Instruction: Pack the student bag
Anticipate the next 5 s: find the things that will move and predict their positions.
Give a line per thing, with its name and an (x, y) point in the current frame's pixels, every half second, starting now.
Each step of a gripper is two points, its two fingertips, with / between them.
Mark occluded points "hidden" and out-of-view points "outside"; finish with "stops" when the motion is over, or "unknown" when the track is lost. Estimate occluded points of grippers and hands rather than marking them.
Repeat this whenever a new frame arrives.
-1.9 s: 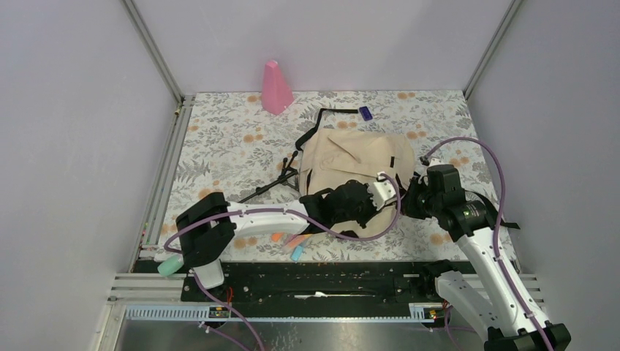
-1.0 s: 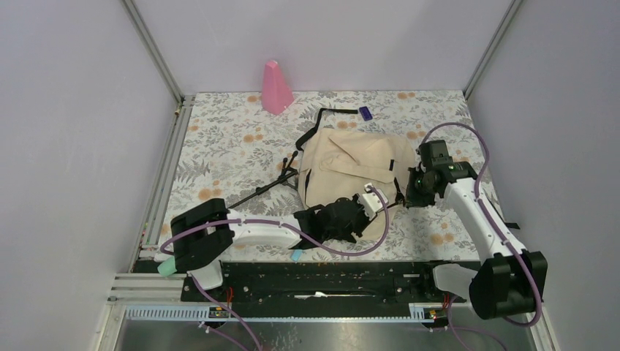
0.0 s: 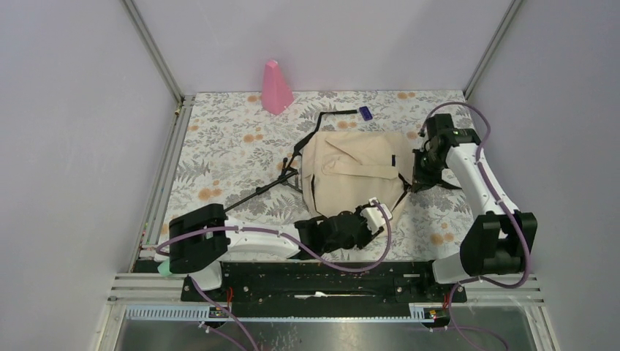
robot's left gripper: (376, 222)/(381, 230) (395, 202)/(416, 226) (384, 197)/(404, 215) (398, 205)/(398, 206) (392, 213)/(393, 213) (395, 216)/(395, 217) (391, 227)/(408, 252) (346, 188)/(368, 204) (355, 221)/(369, 245) (361, 228)/(366, 236) (370, 234)/(370, 234)
robot's right gripper: (414, 190)/(414, 190) (410, 196)/(410, 196) (410, 196)/(410, 196) (415, 195)/(415, 195) (411, 198)/(411, 198) (415, 196)/(415, 196) (411, 161)/(433, 164) (398, 160)/(414, 164) (390, 165)/(401, 167) (396, 166)/(396, 166) (390, 164)/(390, 164)

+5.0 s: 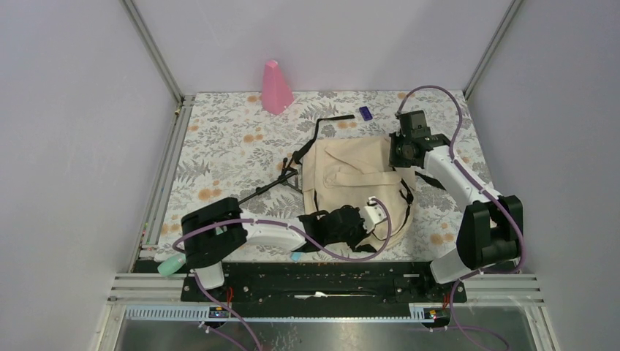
robot's left gripper: (370, 234)/(370, 234) (381, 230)/(382, 231) (371, 193)/(388, 218) (332, 172)/(352, 189) (350, 178)/(351, 178) (352, 178)/(353, 178) (345, 178)/(354, 188) (342, 177)/(358, 191) (356, 161)/(373, 170) (365, 169)/(378, 170) (371, 165)/(379, 165)
robot's right gripper: (391, 164)/(391, 164) (378, 156)/(378, 156) (383, 153)/(383, 153) (383, 153)/(383, 153) (381, 153)/(381, 153) (358, 158)/(358, 158) (360, 159)/(360, 159) (348, 167)/(359, 165) (387, 153)/(412, 156) (395, 165)/(419, 172) (392, 172)/(414, 179)

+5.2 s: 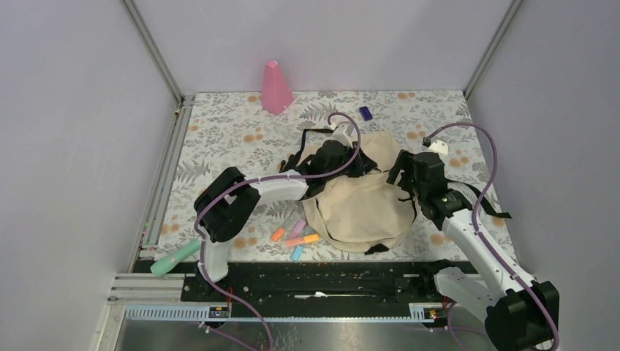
beige backpack: (359, 192) (359, 192) (358, 192) (363, 190) (368, 187) (372, 184) (374, 181) stops
robot's left gripper: (375, 165)/(376, 164) (373, 169)/(373, 169) (369, 172)/(369, 171) (341, 172)/(341, 172) (327, 181)/(327, 181) (345, 191)/(346, 191) (346, 177)/(369, 186) (346, 162)/(370, 174) (343, 168)/(364, 179) (341, 163)/(363, 174) (346, 160)/(368, 173)
robot's right gripper: (391, 171)/(413, 178) (386, 172)/(402, 182) (391, 175)/(391, 175) (399, 171)/(399, 171) (402, 167)/(402, 167) (396, 147)/(396, 147) (389, 137)/(406, 141) (389, 152)/(403, 157) (377, 163)/(390, 168) (376, 170)/(379, 170) (377, 170)/(378, 170)

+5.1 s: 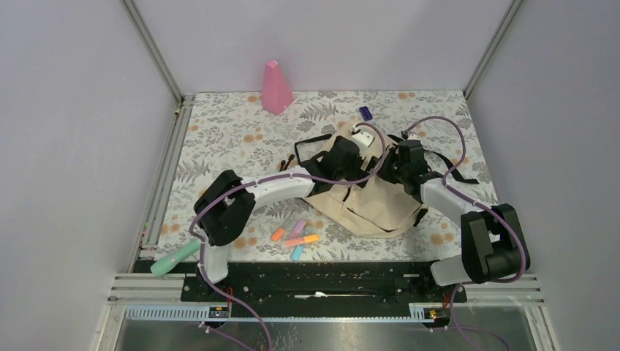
robot's left gripper: (347, 159)/(368, 173) (352, 156)/(370, 169) (353, 150)/(358, 154) (353, 145)/(353, 145) (353, 149)/(353, 149) stops
robot's right gripper: (378, 170)/(378, 170) (378, 170)/(378, 170) (381, 171)/(381, 171) (386, 174)/(386, 174) (386, 170)/(402, 174) (362, 201)/(375, 195) (329, 241)/(336, 226) (316, 247)/(319, 228) (308, 245)/(310, 228) (309, 246)/(310, 233) (309, 241)/(309, 234)

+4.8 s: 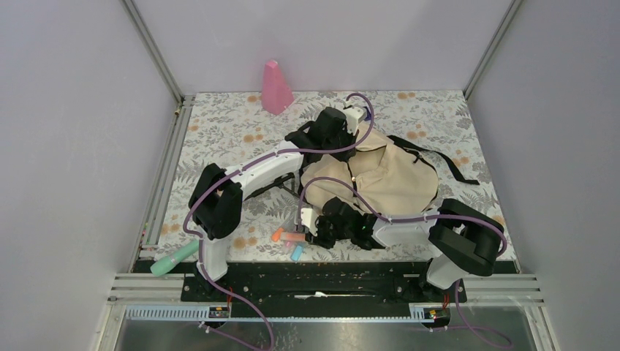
peach highlighter with yellow-orange cap: (294, 237) (296, 231) (330, 224) (368, 197) (382, 178) (375, 164) hidden hidden hidden hidden hidden
robot's right gripper: (309, 242)/(310, 235) (309, 237)/(310, 229) (337, 235)/(341, 228) (376, 210)/(383, 208) (381, 188)/(388, 188) (373, 176)/(380, 177) (360, 154)/(365, 157) (346, 156)/(351, 158) (346, 155)/(357, 159) (358, 154)/(371, 155) (358, 188)/(369, 187)

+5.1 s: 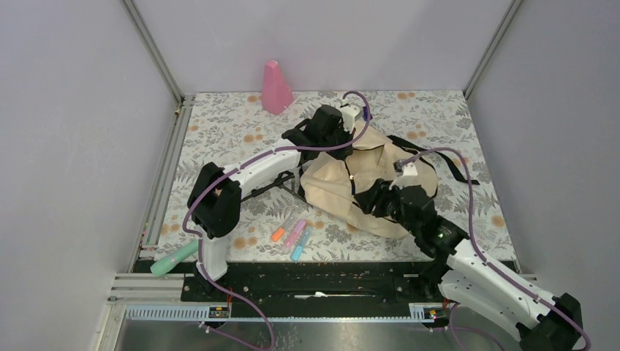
blue highlighter: (301, 244) (301, 244) (301, 244) (299, 245) hidden hidden hidden hidden hidden (333, 211) (366, 190)
robot's right gripper: (355, 195)/(366, 194) (321, 235)/(334, 231) (299, 247)/(314, 242) (292, 249)/(308, 243) (294, 247)/(310, 240) (305, 247)/(320, 240) (307, 253)/(320, 246) (306, 252)/(316, 247) (312, 250)/(317, 247) (337, 227)/(343, 224) (378, 196)/(385, 196)

